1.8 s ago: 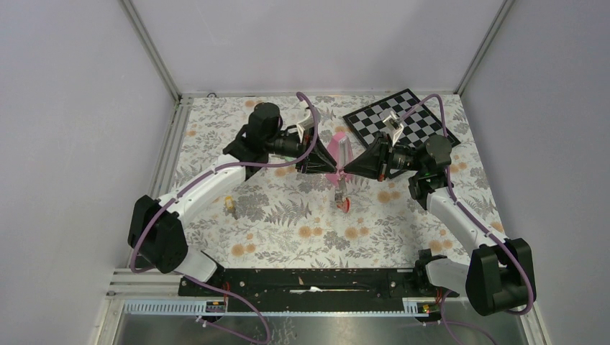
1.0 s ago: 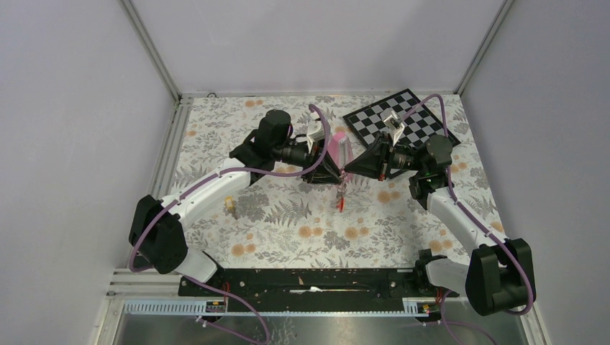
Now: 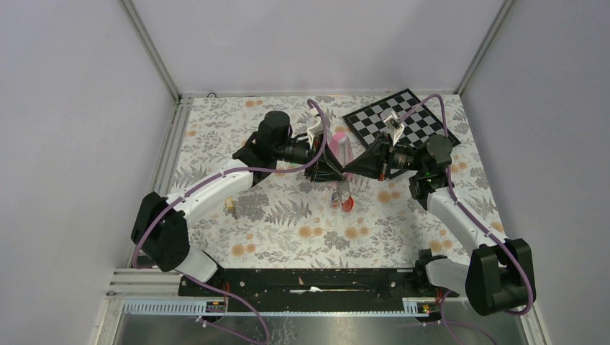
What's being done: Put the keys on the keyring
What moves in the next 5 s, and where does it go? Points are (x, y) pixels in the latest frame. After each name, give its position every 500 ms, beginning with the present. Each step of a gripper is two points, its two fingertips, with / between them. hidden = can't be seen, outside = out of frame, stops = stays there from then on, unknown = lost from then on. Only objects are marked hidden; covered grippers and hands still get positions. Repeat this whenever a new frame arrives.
metal keyring: (342, 186) (342, 186) (341, 186) (343, 186) (343, 186) (343, 186) (338, 189) (327, 194) (306, 204) (294, 212) (289, 217)
key with red tag: (348, 202) (336, 202) (341, 202) (342, 202) (345, 203) (344, 204) (335, 205) (322, 208) (301, 220) (293, 229) (286, 236)
robot's left gripper: (345, 171)/(346, 179) (343, 171)/(343, 174) (344, 171)/(344, 174) (344, 174)/(344, 177) (345, 177)/(344, 178) (345, 178)/(345, 178) (344, 180)/(344, 180) (328, 185)/(328, 185) (309, 192)/(309, 192) (289, 205)/(289, 205) (288, 211)/(288, 211)
robot's right gripper: (345, 167)/(345, 167) (345, 168)/(345, 168) (345, 169)/(345, 169) (345, 169)/(345, 169) (345, 169)/(345, 169) (345, 169)/(345, 169) (346, 174)/(346, 170) (350, 181)/(351, 171) (341, 174)/(344, 164) (294, 149)/(299, 139) (270, 149)/(278, 139)

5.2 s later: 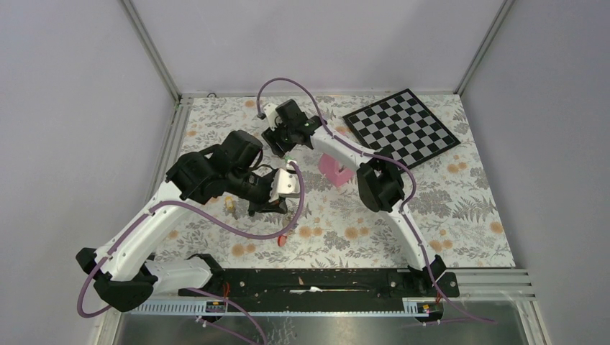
robot's right gripper: (274, 153)/(284, 143) (282, 152)/(292, 145) (285, 155)/(293, 149) (283, 156)/(289, 152) (284, 156)/(288, 153) (286, 156)/(288, 156) (287, 154)/(287, 154) (285, 149)/(285, 149) (291, 149)/(291, 149) (309, 182)/(309, 182) (339, 205)/(339, 205)

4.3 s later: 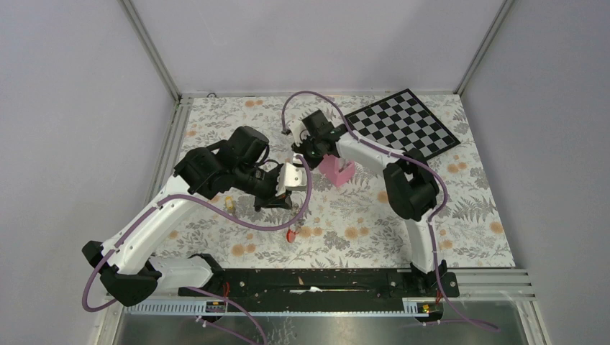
metal keyring: (295, 214) (295, 215) (295, 215) (295, 215) (295, 214) (295, 215) (295, 215) (295, 215) (298, 213) (306, 205) (321, 192)
key with red tag: (291, 233) (291, 234) (291, 234) (291, 234) (290, 233) (290, 234) (290, 234) (291, 234) (293, 232) (302, 224) (319, 208)
key with green tag: hidden hidden hidden (359, 221) (360, 221) (361, 222) (361, 223) (361, 223) (358, 219) (350, 207) (344, 197)
robot's left gripper: (292, 207)/(292, 208) (287, 209)/(287, 209) (290, 209)/(290, 209) (291, 209)/(291, 209) (291, 209)/(291, 209) (291, 209)/(291, 209) (291, 209)/(291, 209) (291, 209)/(291, 209) (292, 208)/(292, 208) (304, 200)/(304, 200) (321, 184)/(321, 185)
robot's right gripper: (302, 168)/(302, 168) (322, 189)/(322, 189) (348, 209)/(348, 209) (352, 212)/(352, 212) (351, 214)/(352, 212) (352, 215)/(353, 211) (354, 218)/(355, 215) (355, 218)/(355, 217) (355, 218)/(355, 218) (348, 195)/(348, 195) (345, 187)/(345, 187)

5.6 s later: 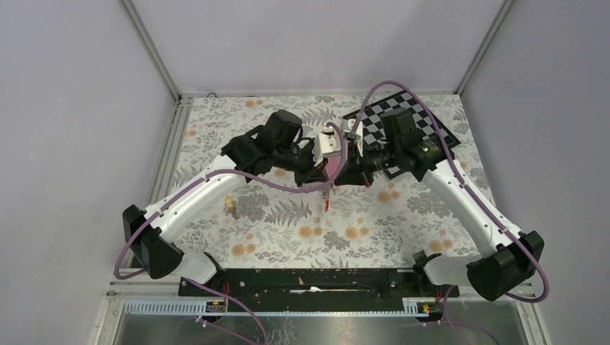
metal keyring: (327, 190) (328, 190) (329, 190) (327, 190) (328, 191) (331, 192) (336, 195) stops
key with red tag: (327, 204) (329, 204) (331, 205) (330, 206) (327, 209) (325, 208) (337, 213) (335, 215) (339, 212) (336, 212) (333, 212)
key with green tag: (335, 189) (334, 189) (334, 190) (334, 190) (333, 193) (335, 196) (336, 201) (340, 203) stops
robot's left gripper: (328, 180)/(328, 180) (329, 182)/(329, 182) (328, 181)/(328, 181) (328, 182)/(328, 182) (328, 184)/(328, 184) (332, 185)/(332, 185) (335, 186)/(335, 186) stops
robot's right gripper: (335, 182)/(335, 182) (333, 180)/(333, 180) (334, 179)/(334, 179) (335, 180)/(335, 180) (335, 185)/(335, 185) (338, 186)/(339, 181) (344, 183)/(345, 174) (343, 184)/(343, 175) (342, 184)/(343, 178) stops

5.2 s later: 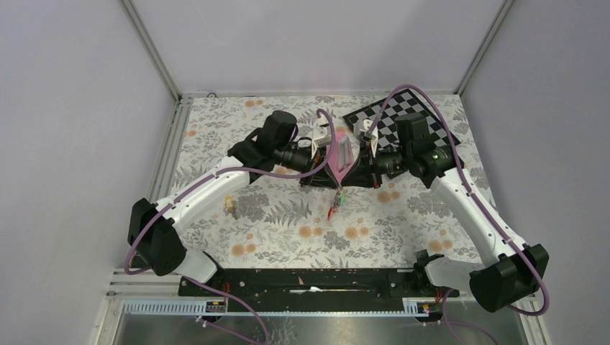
key with red tag: (331, 212) (334, 211) (335, 209) (335, 209) (338, 211) (342, 211) stops
robot's left gripper: (339, 186)/(339, 186) (339, 173)/(339, 185) (342, 175)/(342, 181) (345, 179)/(344, 181) (345, 181)/(345, 182) (346, 184)/(346, 184) (348, 178)/(348, 178) stops
robot's right gripper: (341, 182)/(341, 182) (344, 182)/(344, 182) (344, 182)/(344, 182) (344, 182)/(344, 182) (345, 182)/(345, 181) (349, 178)/(351, 172) (350, 184)/(350, 178) stops

